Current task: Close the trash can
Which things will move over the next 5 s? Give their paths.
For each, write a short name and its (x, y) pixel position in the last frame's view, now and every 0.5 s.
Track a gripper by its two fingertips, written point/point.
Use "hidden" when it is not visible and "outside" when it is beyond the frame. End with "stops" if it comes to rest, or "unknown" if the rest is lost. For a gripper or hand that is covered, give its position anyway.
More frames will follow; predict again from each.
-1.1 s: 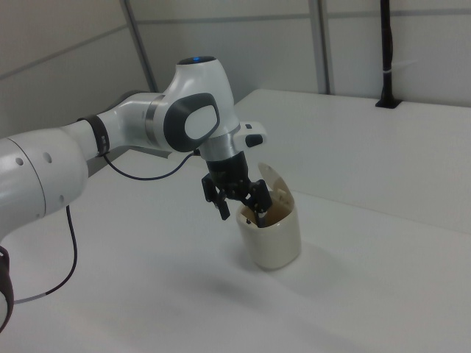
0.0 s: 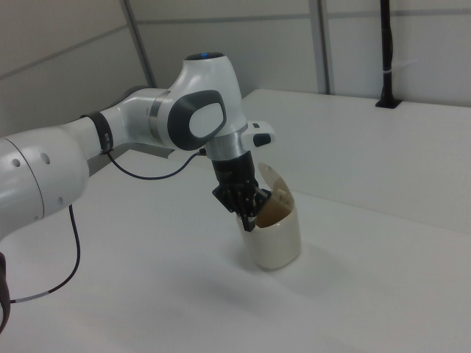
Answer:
cream trash can lid: (276, 185) (276, 185) (276, 185) (274, 188) (270, 199) (266, 210) stops
gripper: (252, 229)/(252, 229) (256, 199)/(256, 199) (267, 151)/(267, 151) (278, 161)/(278, 161) (267, 186)/(267, 186) (262, 214)/(262, 214) (262, 216)/(262, 216) (272, 203)/(256, 200) (276, 208)/(242, 203) (276, 212)/(242, 206) (276, 214)/(242, 208)

